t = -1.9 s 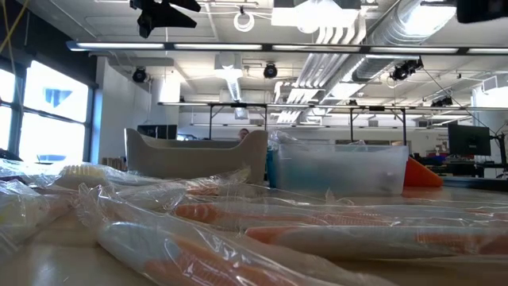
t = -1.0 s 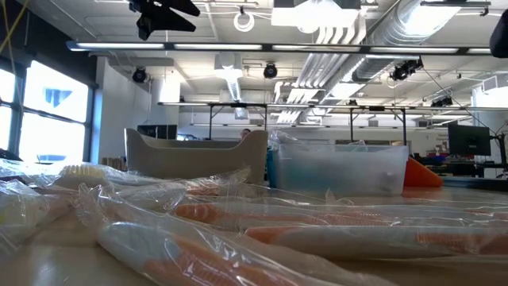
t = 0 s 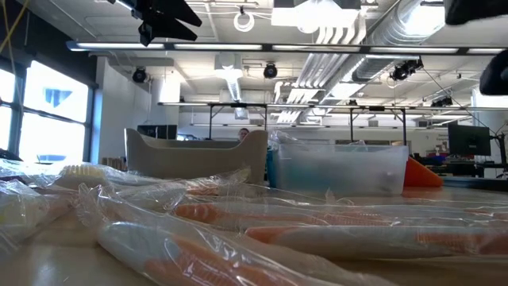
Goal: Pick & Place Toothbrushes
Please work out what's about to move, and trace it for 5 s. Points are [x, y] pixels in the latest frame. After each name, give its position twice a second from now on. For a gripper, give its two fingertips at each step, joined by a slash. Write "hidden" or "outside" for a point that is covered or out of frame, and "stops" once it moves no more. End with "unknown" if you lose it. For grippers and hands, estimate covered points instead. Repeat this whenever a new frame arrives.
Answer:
wrapped orange and white toothbrush: [456, 211] [456, 211] [456, 211] [454, 204] [411, 151] [367, 98] [320, 64] [271, 52] [246, 35] [237, 13] [237, 14]
robot's left gripper: [198, 37]/[202, 25] [198, 37]/[202, 25] [197, 38]/[202, 25] [197, 38]/[202, 25] [198, 38]/[202, 25] [198, 38]/[202, 25] [198, 37]/[202, 25] [198, 37]/[203, 23] [208, 17]/[212, 1] [223, 12]/outside outside
robot's right gripper: outside outside outside outside outside [393, 90]/[393, 90] [331, 71]/[331, 71] [285, 59]/[286, 59] [258, 43]/[258, 43] [243, 16]/[243, 17] [243, 17]/[243, 18]

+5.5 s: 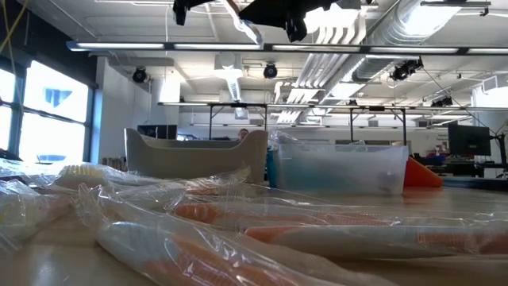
wrapped orange and white toothbrush: [236, 14] [236, 16] [235, 19] [231, 29] [218, 57] [206, 85] [191, 106] [192, 122] [191, 127] hidden hidden
robot's left gripper: outside outside outside outside [218, 25]/[219, 23] [219, 67]/[220, 65] [206, 106]/[207, 105] [205, 124]/[206, 123] [204, 127]/[206, 126] [212, 125]/[219, 120] [236, 112]/[243, 106]
robot's right gripper: [243, 18]/[243, 18] [243, 19]/[243, 19] [243, 17]/[243, 17] [260, 10]/[262, 25] outside/[296, 8] [297, 3]/[300, 16] [299, 7]/[302, 20] stops

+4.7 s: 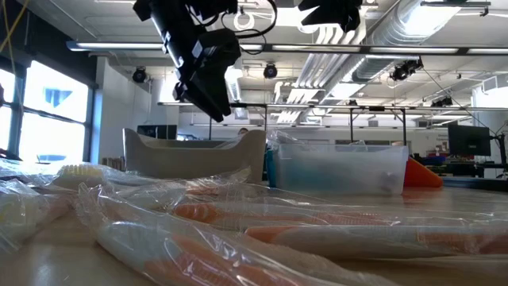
robot's left gripper: [221, 120]/[228, 115] [243, 102]/[249, 97] [225, 75]/[226, 75] [185, 56]/[185, 55] [133, 58]/[133, 58] [89, 69]/[88, 68] [88, 69]/[88, 68] [92, 86]/[89, 81] [61, 115]/[56, 112] [35, 164]/[31, 161] [32, 189]/[29, 187]

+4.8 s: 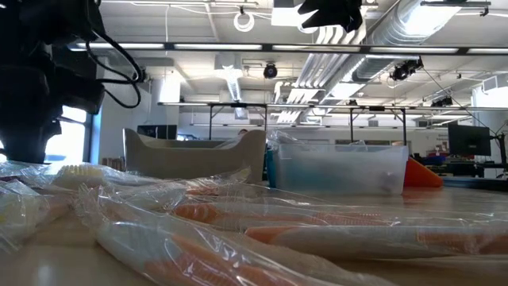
wrapped green and white toothbrush: [33, 169] [33, 169] [33, 169] [25, 152] [46, 61] [94, 22] [134, 1] [168, 1] [210, 3] [228, 6] [230, 7]
robot's left gripper: [34, 178]/[29, 175] [34, 190]/[32, 188] [27, 188]/[26, 187] [16, 157]/[15, 156] [63, 56]/[63, 54] outside outside outside outside outside outside
robot's right gripper: [300, 14]/[304, 25] [300, 14]/[304, 25] [300, 14]/[304, 25] [300, 14]/[304, 25] [300, 13]/[304, 25] [298, 11]/[302, 22] [295, 3]/[299, 15] outside/[295, 6] outside outside outside

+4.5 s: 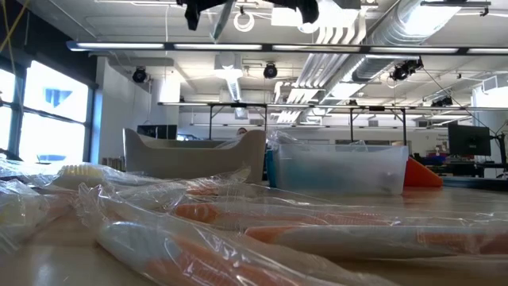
wrapped green and white toothbrush: [228, 6] [230, 7] [232, 8] [233, 10] [234, 10] [234, 13] [235, 12] [247, 33] [271, 62] [282, 79] [291, 99]
robot's left gripper: outside outside outside outside outside [244, 3]/outside [244, 10]/outside [238, 20]/[241, 10] [215, 17]/[219, 8] [207, 34]/[212, 26] [204, 39]/[209, 32]
robot's right gripper: outside outside outside outside outside outside outside [242, 10]/[243, 10] [262, 43]/[262, 44] [279, 73]/[279, 73] [282, 81]/[282, 81]

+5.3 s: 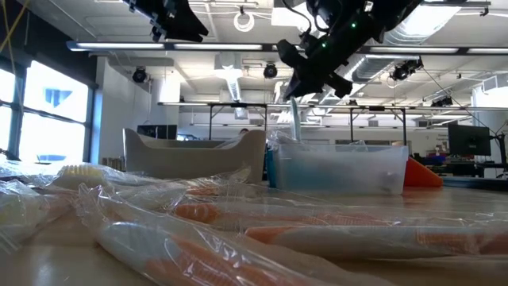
wrapped green and white toothbrush: [295, 114] [302, 120] [303, 125] [302, 127] hidden hidden hidden hidden hidden hidden hidden
robot's left gripper: [203, 39]/[208, 33] [202, 40]/[207, 34] [200, 44]/[205, 38] [197, 49]/[202, 43] stops
robot's right gripper: [286, 94]/[287, 95] [300, 104]/[300, 104] [302, 109]/[305, 111] [300, 114]/[309, 118] [314, 121]/[324, 125] [319, 88]/[320, 89] [350, 124]/[350, 124] [360, 142]/[360, 142] [350, 153]/[351, 153] [344, 148]/[344, 148] [346, 136]/[346, 136]

